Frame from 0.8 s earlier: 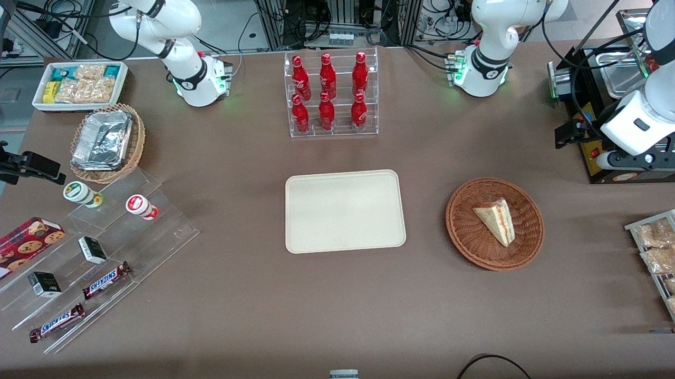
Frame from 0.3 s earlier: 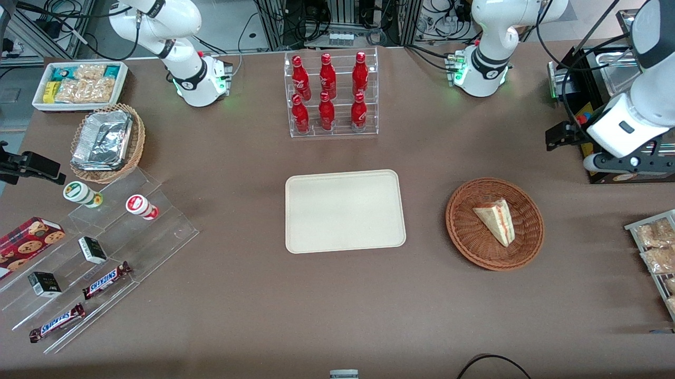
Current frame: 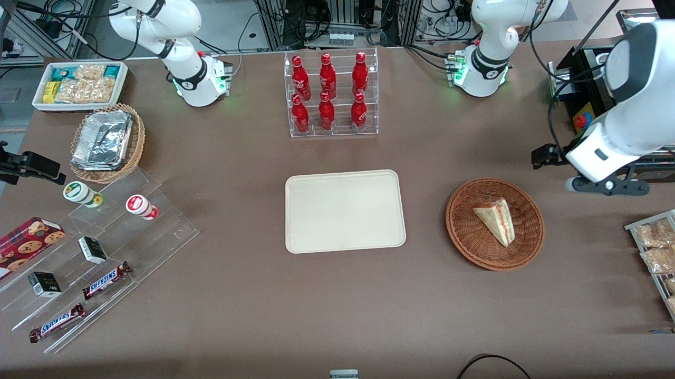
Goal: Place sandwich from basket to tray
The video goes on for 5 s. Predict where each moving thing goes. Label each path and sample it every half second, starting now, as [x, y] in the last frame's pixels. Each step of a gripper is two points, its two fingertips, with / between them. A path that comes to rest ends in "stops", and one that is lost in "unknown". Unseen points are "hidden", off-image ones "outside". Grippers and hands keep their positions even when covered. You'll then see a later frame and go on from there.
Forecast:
triangular sandwich: [497, 221] [497, 221] [497, 221] [497, 221] [497, 221] [497, 221] [501, 216] [462, 210] [400, 208] [360, 207] [351, 207]
gripper: [536, 166]/[576, 169] [510, 190]/[544, 192] [502, 203]/[529, 191] [493, 212]/[516, 197] [489, 216]/[512, 201] [488, 215]/[504, 202] [496, 209]/[502, 204] [469, 198]/[474, 196] [396, 193]/[401, 192] [349, 190]/[353, 189] [346, 195]/[351, 193]

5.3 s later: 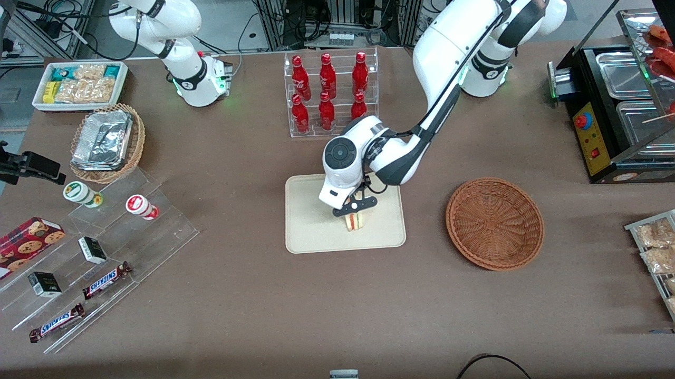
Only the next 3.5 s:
gripper: [345, 195]/[354, 193] [334, 199]/[360, 191] [339, 191]/[369, 183] [398, 202]/[432, 197] [447, 201]/[483, 197] [485, 183]/[523, 182] [517, 158]/[558, 159] [542, 142]/[584, 145]

